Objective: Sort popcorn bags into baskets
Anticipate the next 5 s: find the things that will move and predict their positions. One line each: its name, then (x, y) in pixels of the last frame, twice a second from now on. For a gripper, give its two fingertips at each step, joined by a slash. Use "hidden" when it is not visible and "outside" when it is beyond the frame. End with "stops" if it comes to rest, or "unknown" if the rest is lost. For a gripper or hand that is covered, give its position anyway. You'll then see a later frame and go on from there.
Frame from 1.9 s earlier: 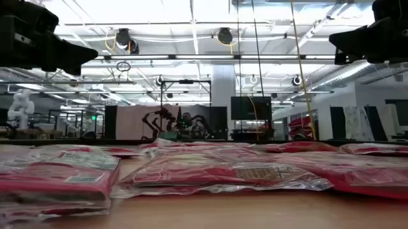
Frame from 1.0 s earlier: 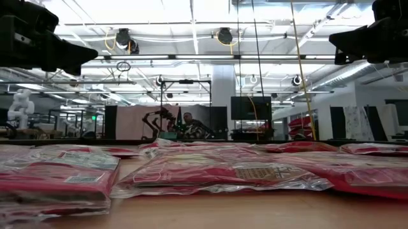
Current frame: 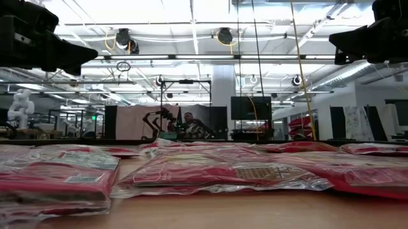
robot's left gripper: (98, 54)/(96, 54) (98, 54)/(96, 53) (98, 54)/(96, 54) (98, 54)/(96, 54) (98, 54)/(96, 53) (97, 53)/(96, 52) (95, 21)/(93, 19) outside outside outside outside
robot's right gripper: (331, 58)/(331, 58) (331, 58)/(331, 58) (331, 58)/(331, 58) (331, 58)/(331, 58) (325, 59)/(325, 59) (325, 59)/(325, 59) (325, 59)/(325, 59) (319, 66)/(319, 66) (318, 76)/(318, 76) (307, 78)/(307, 78) outside

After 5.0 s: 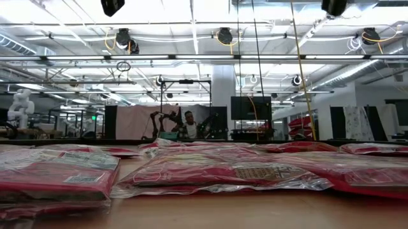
red popcorn bag: (214, 151) (214, 151) (214, 151) (214, 151) (214, 151) (214, 150) (218, 146) (225, 130) (233, 116) (245, 107) (246, 105)
robot's left gripper: outside (152, 13)/(153, 10) (157, 66)/(161, 56) (139, 128)/(147, 123) (152, 147)/(145, 151) (159, 152)/(153, 155) (164, 147)/(164, 147) (179, 107)/(179, 107) (201, 86)/(201, 86) (216, 74)/(216, 74) (221, 68)/(221, 68)
robot's right gripper: outside outside outside/(300, 4) (289, 1)/(290, 12) (288, 2)/(290, 14) (287, 1)/(289, 13) outside/(283, 7) (262, 5)/(266, 18) (256, 20)/(257, 32) (268, 60)/(265, 74) (253, 85)/(257, 89)

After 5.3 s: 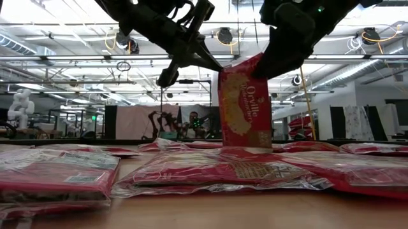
robot's left gripper: (221, 68)/(221, 68) (222, 65)/(225, 60) (211, 51)/(223, 24) (201, 50)/(210, 27) (197, 53)/(207, 30) (197, 45)/(209, 20) (197, 43)/(208, 16) (195, 36)/(206, 7) (195, 34)/(205, 4) (195, 35)/(205, 6) (193, 39)/(202, 10)
robot's right gripper: (251, 88)/(255, 91) (255, 90)/(255, 90) (276, 69)/(276, 69) (358, 12)/(357, 13) outside outside outside outside outside outside outside

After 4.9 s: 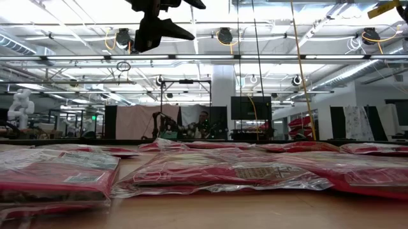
red popcorn bag: (358, 170) (358, 170) (358, 170) (358, 170) (358, 170) (358, 170) (359, 171) (356, 170) (328, 154) (284, 129) (275, 122)
red popcorn bag: (219, 172) (219, 172) (219, 172) (219, 172) (219, 172) (219, 172) (219, 172) (217, 172) (209, 173) stops
robot's left gripper: (193, 38)/(202, 10) (192, 39)/(201, 11) (156, 74)/(167, 55) (155, 73)/(167, 53) (152, 71)/(163, 49) (151, 70)/(163, 49) (152, 71)/(163, 49) (152, 71)/(163, 49) (176, 52)/(188, 26) (199, 54)/(209, 30) (208, 91)/(218, 65)
robot's right gripper: outside outside outside (285, 22)/(289, 28) (287, 80)/(303, 95) (307, 142)/(339, 161) (301, 159)/(324, 175) (312, 177)/(318, 181) (267, 131)/(267, 131) (259, 98)/(259, 98) (258, 89)/(258, 89)

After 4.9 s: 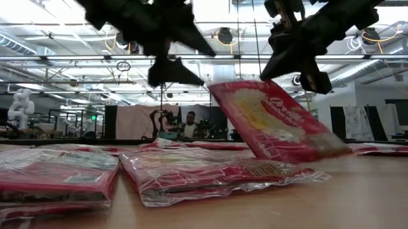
red popcorn bag: (277, 123) (267, 120) (267, 62) (268, 4) (271, 0) hidden hidden (335, 0) hidden hidden hidden
robot's left gripper: (208, 84)/(218, 56) (231, 90)/(236, 74) (236, 44)/(236, 44) outside outside outside outside (204, 2)/outside (198, 11)/outside (197, 8)/outside (194, 14)/outside
robot's right gripper: (258, 90)/(258, 90) (256, 85)/(256, 85) (257, 46)/(258, 52) outside/(277, 13) outside outside outside outside outside outside outside

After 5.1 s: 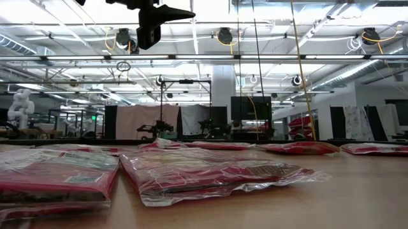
red popcorn bag: (209, 173) (209, 173) (209, 173) (209, 173) (209, 173) (209, 173) (209, 173) (208, 172) (215, 171) (222, 151) (226, 137)
robot's left gripper: (194, 15)/outside (194, 14)/outside (195, 16)/outside (195, 16)/outside (178, 39)/(180, 19) (148, 83)/(153, 60) (153, 118)/(149, 105) (147, 166)/(142, 163) (158, 163)/(157, 163) (171, 114)/(171, 114) (179, 94)/(179, 94)
robot's right gripper: outside outside outside outside outside outside outside outside outside outside (258, 46)/(263, 68)

